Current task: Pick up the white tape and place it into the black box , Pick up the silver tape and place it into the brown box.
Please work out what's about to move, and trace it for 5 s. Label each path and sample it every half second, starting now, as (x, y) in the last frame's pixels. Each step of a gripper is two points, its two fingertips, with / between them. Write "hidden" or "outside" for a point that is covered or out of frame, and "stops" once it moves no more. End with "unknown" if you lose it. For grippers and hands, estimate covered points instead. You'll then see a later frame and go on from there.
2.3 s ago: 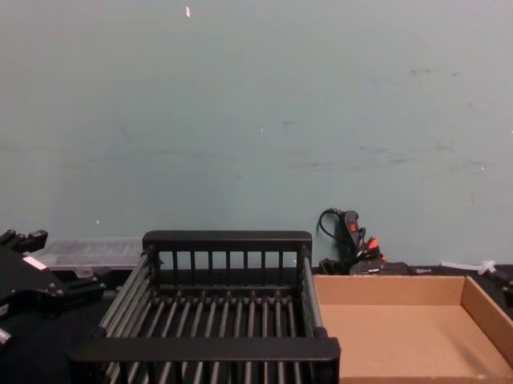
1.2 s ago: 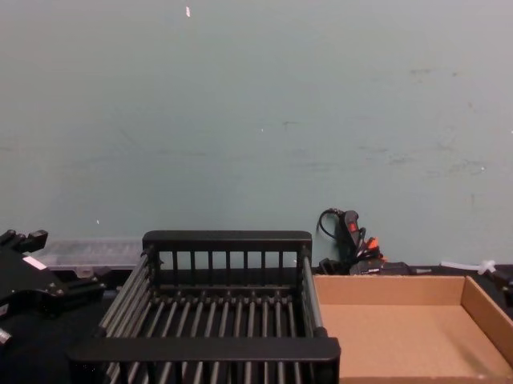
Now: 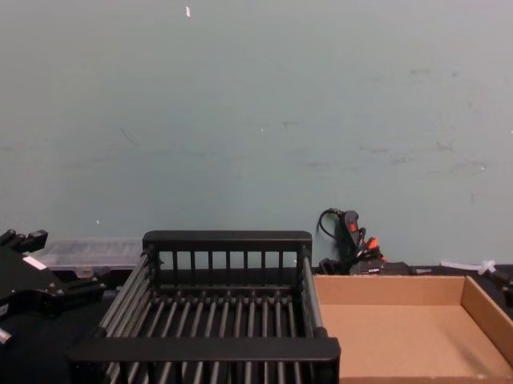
robot's right gripper: (497, 268)/outside (499, 263)/outside (496, 265)/outside (498, 292)/outside (496, 361)/outside outside outside outside outside outside outside

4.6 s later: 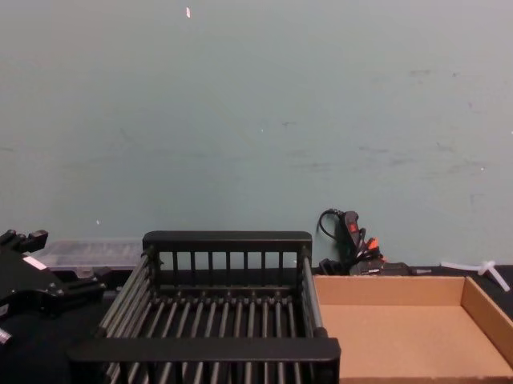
silver tape roll: hidden hidden hidden hidden hidden (456, 337) (437, 300) (425, 303) (412, 306) (410, 317) (415, 328)
robot's right gripper: outside outside outside outside (486, 377)/(495, 372) (467, 304)/(476, 300) (448, 255)/(457, 252) (426, 258)/(435, 257) (415, 282)/(424, 281) (413, 284)/(425, 281) (399, 285)/(436, 278)

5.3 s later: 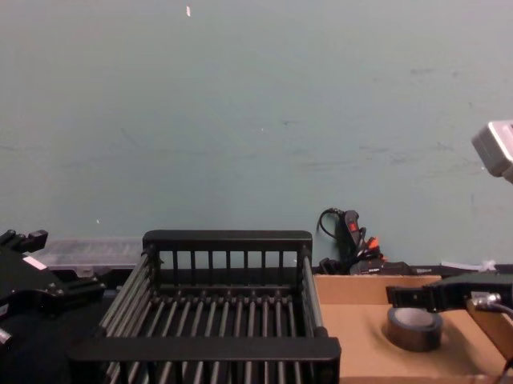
robot's right gripper: (393, 286)/(443, 277) (391, 287)/(444, 277) (393, 271)/(446, 261) (396, 250)/(447, 236) (399, 291)/(447, 265) outside/(426, 343) outside outside outside outside outside

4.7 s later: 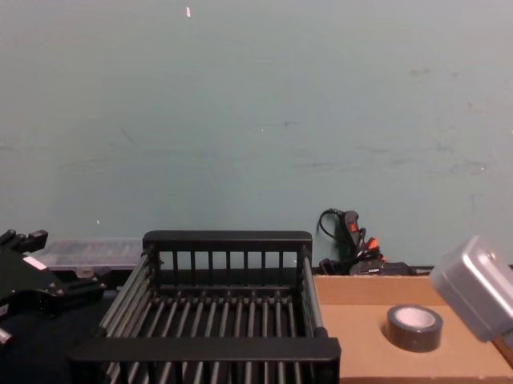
white tape roll: hidden hidden hidden hidden hidden hidden hidden hidden (311, 361) (296, 338) (272, 299)
robot's right gripper: outside outside outside outside outside outside outside outside (336, 345)/(341, 339) (316, 273)/(322, 269) (293, 231)/(299, 229)

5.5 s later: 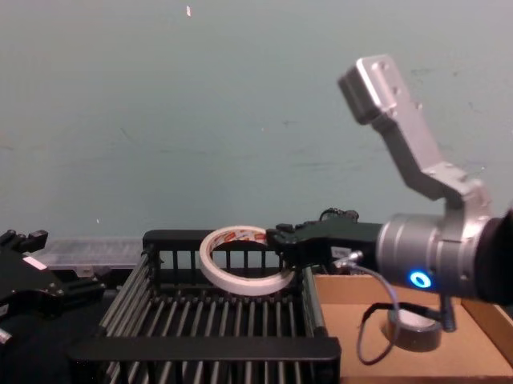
white tape roll: (248, 261) (242, 272) (240, 292) (246, 326) (247, 333) stops
robot's right gripper: (272, 230)/(278, 228) (263, 250)/(269, 248) (257, 249)/(271, 244) (243, 253)/(282, 239) (236, 256)/(289, 237) (249, 232)/(301, 215) (319, 202)/(371, 189) (416, 208)/(469, 196) (442, 243)/(497, 231) (442, 251)/(496, 239) (442, 250)/(496, 238)

